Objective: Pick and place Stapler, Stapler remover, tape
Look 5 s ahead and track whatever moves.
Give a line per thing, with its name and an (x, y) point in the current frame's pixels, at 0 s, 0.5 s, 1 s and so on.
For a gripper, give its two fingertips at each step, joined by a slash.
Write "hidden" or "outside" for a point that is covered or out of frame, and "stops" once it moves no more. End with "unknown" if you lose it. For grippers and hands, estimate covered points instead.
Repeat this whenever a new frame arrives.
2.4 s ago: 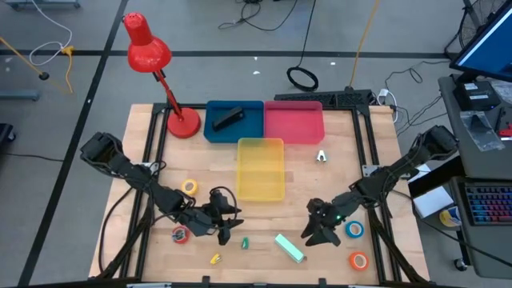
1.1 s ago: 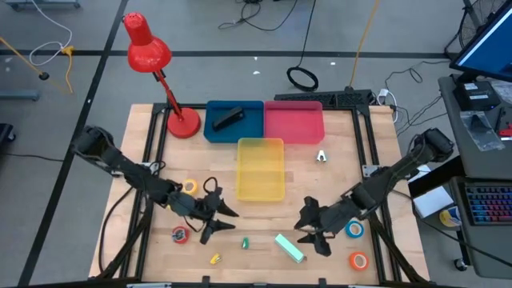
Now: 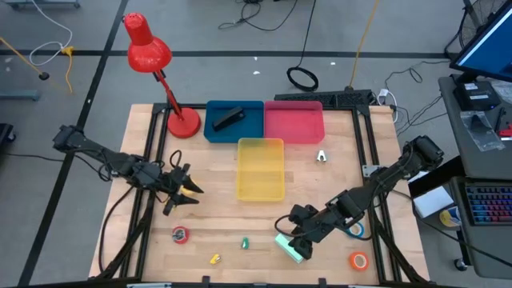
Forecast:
robot's right gripper: (289, 245)/(293, 235) (281, 244)/(285, 236) (285, 262)/(290, 254) (291, 258)/(298, 251) (293, 265)/(300, 259) (296, 268)/(302, 261) (290, 256)/(298, 250) (291, 251)/(299, 245) (289, 252)/(296, 245) (286, 248)/(293, 240) (281, 246)/(288, 239)

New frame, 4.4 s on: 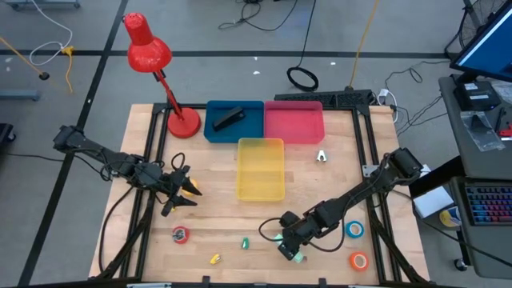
mint green stapler: (290, 248) (290, 248) (290, 249) (290, 249) (290, 249) (290, 248) (290, 241) (283, 220) (271, 189) (264, 167) (268, 166)
robot's left gripper: (202, 196)/(198, 205) (202, 195)/(198, 205) (202, 194)/(199, 204) (202, 194)/(199, 204) (202, 195)/(199, 204) (202, 195)/(199, 204) (204, 192)/(200, 202) (204, 187)/(199, 196) (208, 175)/(205, 183) (226, 160)/(228, 169) (238, 149)/(243, 158)
robot's right gripper: (286, 249)/(293, 242) (283, 247)/(289, 239) (282, 250)/(288, 242) (283, 250)/(288, 242) (281, 252)/(286, 243) (287, 248)/(290, 240) (286, 241)/(288, 236) (277, 226)/(279, 221) (259, 192)/(261, 187) (256, 171)/(257, 164) (263, 169)/(263, 163)

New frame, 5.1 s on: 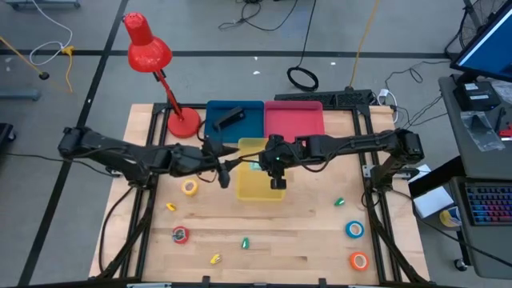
robot's left gripper: (240, 149)/(244, 158) (252, 151)/(256, 161) (254, 154)/(257, 164) (257, 157)/(259, 168) (258, 155)/(261, 170) (261, 160)/(263, 175) (262, 160)/(264, 173) (265, 163)/(265, 173) (264, 167)/(264, 174) (263, 167)/(263, 173) (252, 161)/(252, 168)

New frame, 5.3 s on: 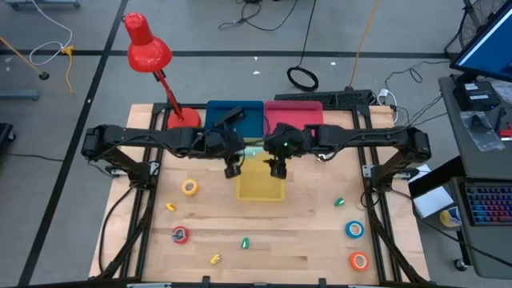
mint green stapler: (253, 150) (250, 118) (242, 115) (245, 123) (245, 124) (246, 127) stops
robot's left gripper: (242, 145)/(244, 152) (246, 113)/(249, 119) (238, 112)/(241, 117) (242, 120)/(245, 125) (242, 122)/(246, 126) (240, 119)/(246, 126) (237, 129)/(242, 138) (234, 155)/(238, 164) (235, 161)/(239, 170) (234, 161)/(237, 170) (206, 169)/(212, 175)
robot's right gripper: (264, 161)/(266, 147) (282, 155)/(284, 143) (292, 155)/(294, 145) (294, 153)/(297, 143) (294, 152)/(297, 143) (294, 152)/(297, 143) (295, 151)/(298, 141) (307, 149)/(310, 139) (313, 150)/(316, 141) (317, 154)/(320, 145) (323, 155)/(325, 147)

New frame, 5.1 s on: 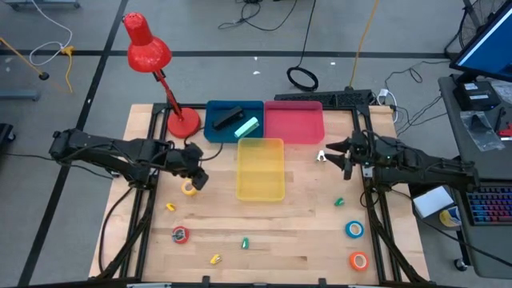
yellow tape roll: (190, 187) (190, 187) (190, 187) (190, 187) (190, 187) (190, 187) (188, 187) (211, 184) (224, 176) (233, 168) (242, 159)
robot's left gripper: (202, 169)/(209, 176) (197, 172)/(203, 179) (193, 175)/(199, 182) (180, 171)/(188, 177) (180, 177)/(188, 182) (181, 183)/(189, 187) (182, 185)/(185, 187) (204, 187)/(205, 188) (235, 160)/(236, 161) (246, 160)/(246, 160) (246, 161)/(246, 160)
robot's right gripper: (324, 155)/(326, 147) (329, 153)/(331, 144) (329, 152)/(331, 144) (329, 152)/(331, 144) (329, 152)/(331, 144) (329, 151)/(331, 143) (329, 151)/(331, 143) (328, 147)/(328, 141) (300, 152)/(299, 141) (270, 163)/(269, 150) (251, 163)/(252, 147)

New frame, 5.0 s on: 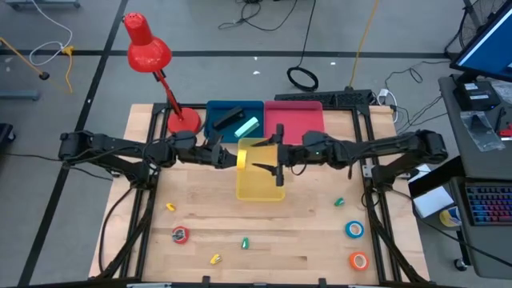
robot's left gripper: (246, 161)/(246, 160) (246, 161)/(246, 161) (246, 160)/(246, 160) (246, 163)/(246, 162) (246, 163)/(246, 163) (247, 164)/(247, 164) (246, 168)/(246, 167) (251, 168)/(251, 167) (254, 168)/(254, 168) (251, 163)/(252, 164) (251, 156)/(253, 157)
robot's right gripper: (251, 163)/(252, 147) (244, 162)/(244, 146) (244, 158)/(244, 145) (243, 162)/(244, 148) (242, 160)/(243, 146) (244, 161)/(244, 148) (244, 160)/(245, 146) (241, 159)/(241, 148) (242, 157)/(242, 155) (259, 137)/(260, 135) (291, 106)/(292, 104)

